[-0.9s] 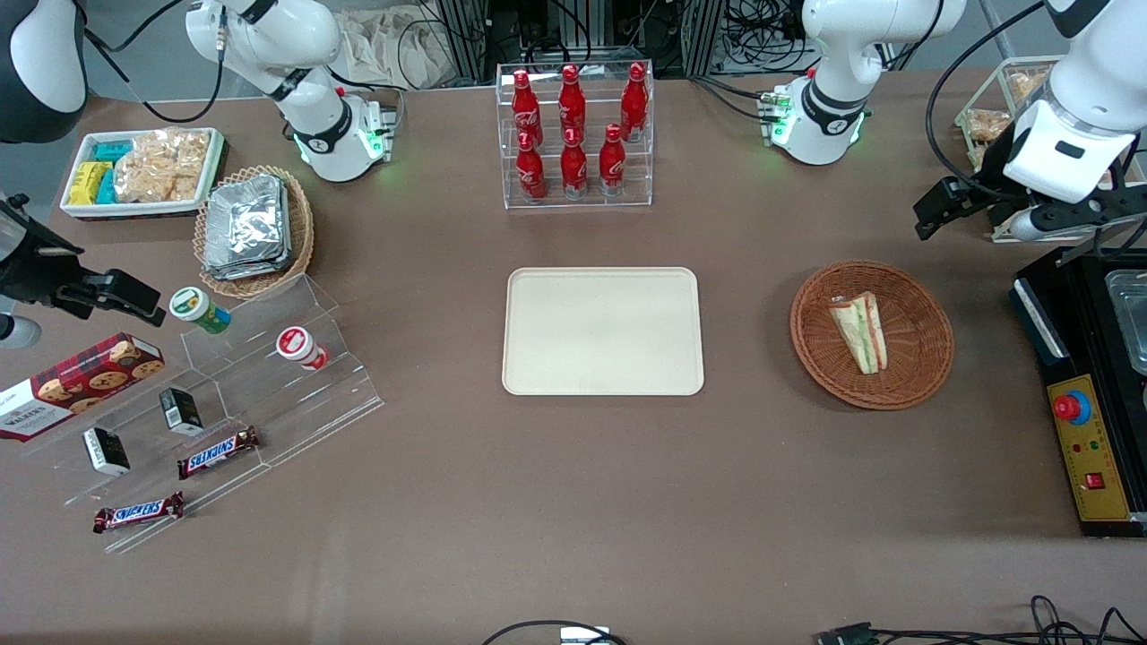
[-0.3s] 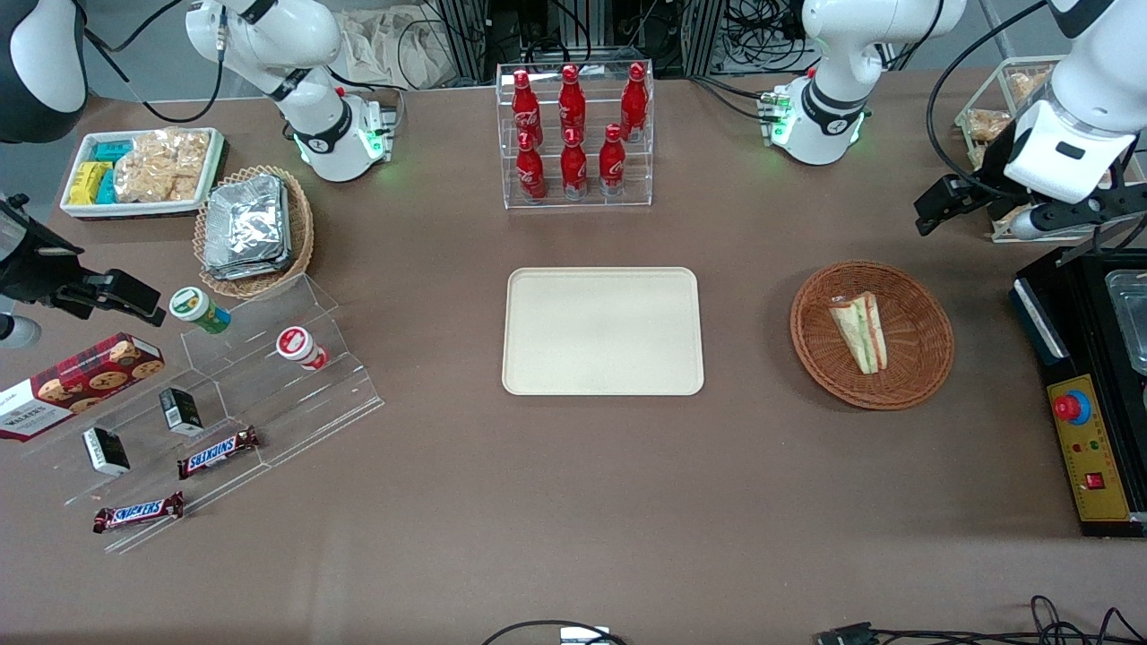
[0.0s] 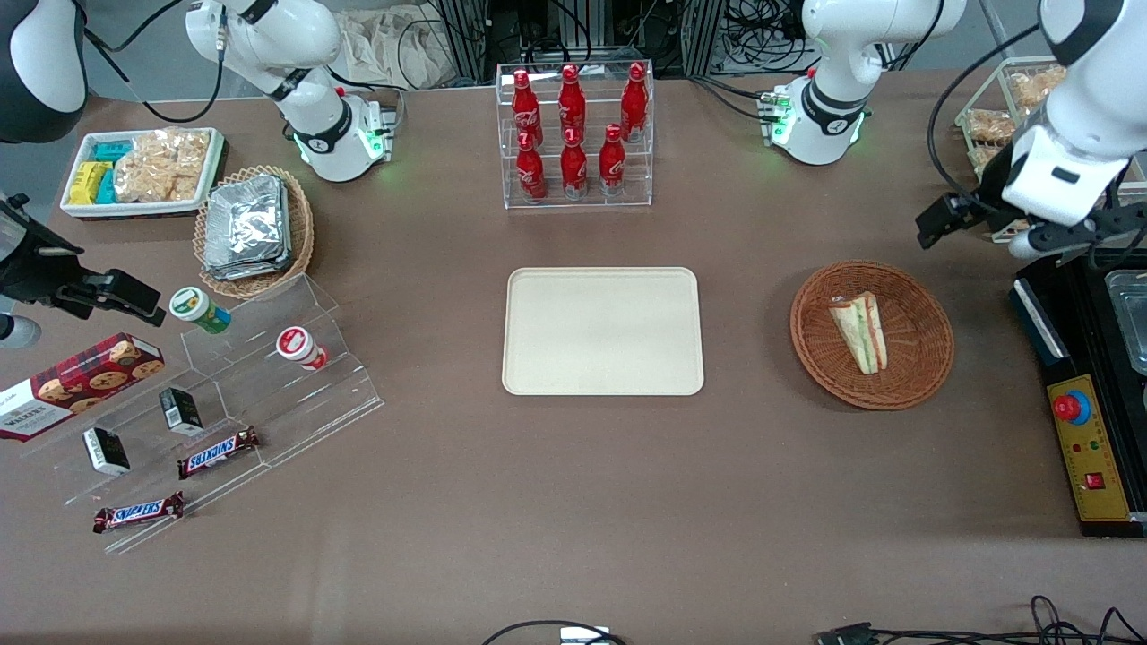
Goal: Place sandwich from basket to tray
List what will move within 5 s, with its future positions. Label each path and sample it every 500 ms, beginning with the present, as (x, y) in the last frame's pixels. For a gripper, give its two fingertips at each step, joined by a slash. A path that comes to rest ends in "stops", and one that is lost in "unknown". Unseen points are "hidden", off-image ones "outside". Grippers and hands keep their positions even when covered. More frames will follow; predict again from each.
wrapped triangular sandwich: (862, 331) (862, 331) (862, 331) (862, 331) (861, 333) (859, 333) (880, 311) (920, 266) (830, 269) (715, 293) (680, 317)
gripper: (925, 245)/(988, 229) (887, 307)/(939, 292) (857, 328)/(906, 315) (836, 331)/(881, 319) (836, 331)/(875, 321) (848, 328)/(860, 326) (867, 309)/(881, 306) (919, 250)/(937, 246) (825, 244)/(847, 239) (679, 268)/(698, 264) (661, 306)/(676, 303)

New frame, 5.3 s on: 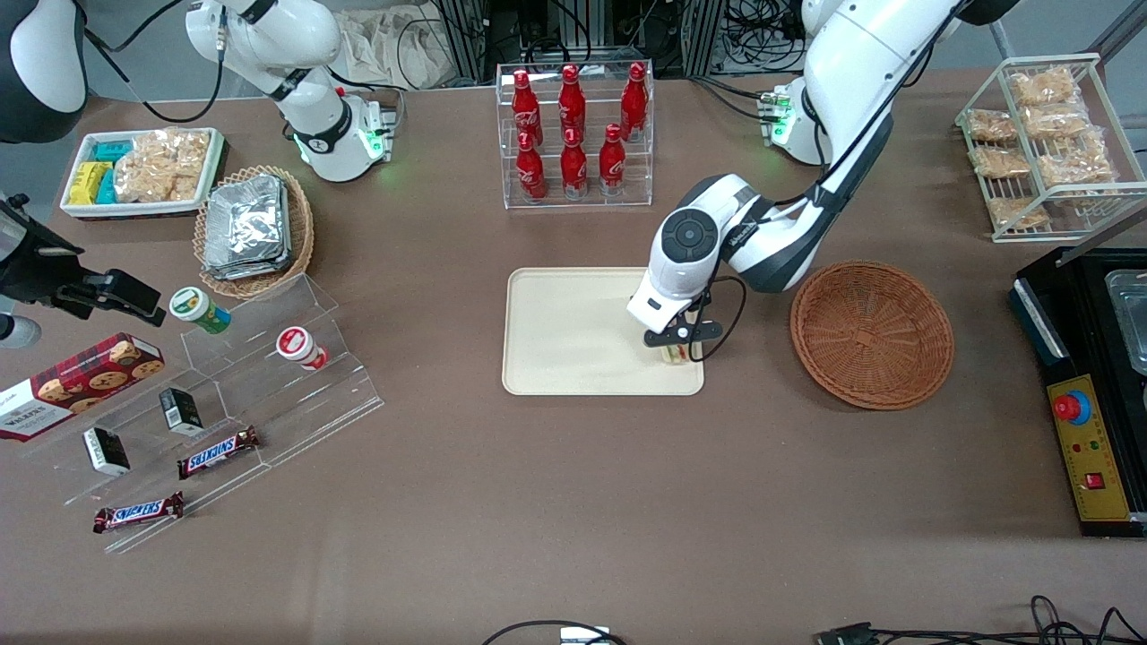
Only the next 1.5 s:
gripper: (659, 316)/(675, 314) (651, 320)/(679, 317) (650, 316)/(697, 310) (703, 290)/(759, 271)

